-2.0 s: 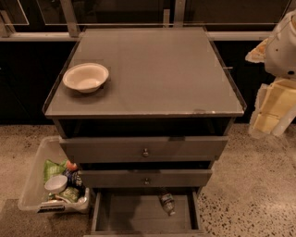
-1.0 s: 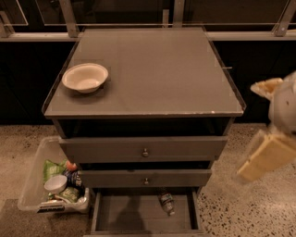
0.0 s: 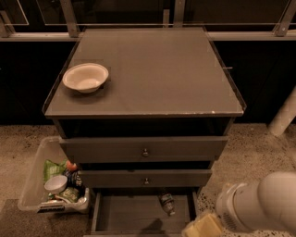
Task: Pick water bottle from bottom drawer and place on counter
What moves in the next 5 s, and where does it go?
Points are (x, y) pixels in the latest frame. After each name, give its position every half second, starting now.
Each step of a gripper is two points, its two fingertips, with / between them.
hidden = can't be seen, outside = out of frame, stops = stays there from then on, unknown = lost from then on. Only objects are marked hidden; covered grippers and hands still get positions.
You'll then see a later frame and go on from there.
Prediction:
robot gripper: (183, 234)/(225, 186) (185, 235)/(227, 201) (186, 235)/(228, 206) (183, 232)/(225, 202) (180, 227)/(222, 197) (179, 219)/(220, 191) (180, 208)/(221, 185) (180, 205)/(222, 183) (176, 207)/(219, 187) (167, 214)/(206, 194) (162, 217)/(199, 196)

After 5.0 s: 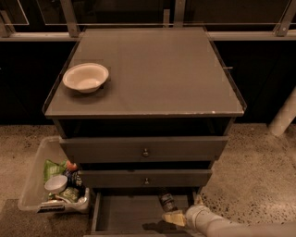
robot gripper: (162, 217)/(199, 196) (162, 213)/(198, 195) (162, 210)/(197, 194) (163, 210)/(198, 194) (158, 210)/(192, 195) (150, 209)/(182, 196) (148, 209)/(179, 195) (148, 207)/(179, 194) (149, 205)/(177, 194) (153, 203)/(174, 194) (158, 200)/(168, 195)

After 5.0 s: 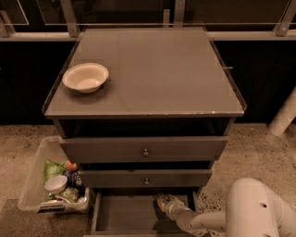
clear plastic water bottle: (165, 201) (165, 201) (165, 201) (173, 198) (180, 195) (179, 196) (177, 198) (175, 206) (176, 214) (180, 216) (183, 213)
robot gripper: (158, 200)/(168, 195) (158, 200)/(168, 195) (159, 200)/(169, 195) (167, 196)/(177, 192) (174, 192)/(186, 187) (173, 193)/(185, 188) (172, 196)/(182, 191) (173, 208)/(183, 202) (173, 218)/(185, 211) (177, 219)/(187, 212) (180, 219)/(190, 210)

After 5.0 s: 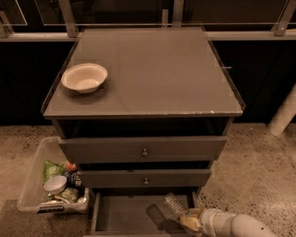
clear plastic water bottle: (183, 213) (186, 210) (193, 199) (206, 187) (213, 178) (216, 162) (220, 147) (216, 132) (212, 117) (208, 103) (201, 93)
robot gripper: (180, 219)/(190, 210) (183, 216)/(193, 206) (191, 207)/(202, 196) (202, 195)/(213, 182) (207, 187)/(219, 173) (211, 172)/(223, 156) (216, 156)/(227, 140) (214, 142)/(224, 124) (212, 127)/(220, 108) (208, 113)/(215, 94) (202, 102)/(208, 83)

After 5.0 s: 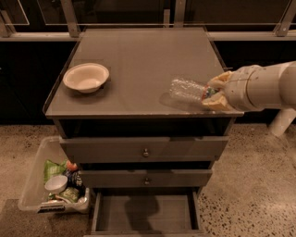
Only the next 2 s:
clear plastic water bottle: (201, 93) (191, 82) (188, 80) (189, 82) (189, 84)
robot gripper: (202, 102)/(208, 83) (192, 90)/(198, 73) (189, 87)/(196, 68) (188, 89)/(197, 66) (188, 90)/(198, 64)

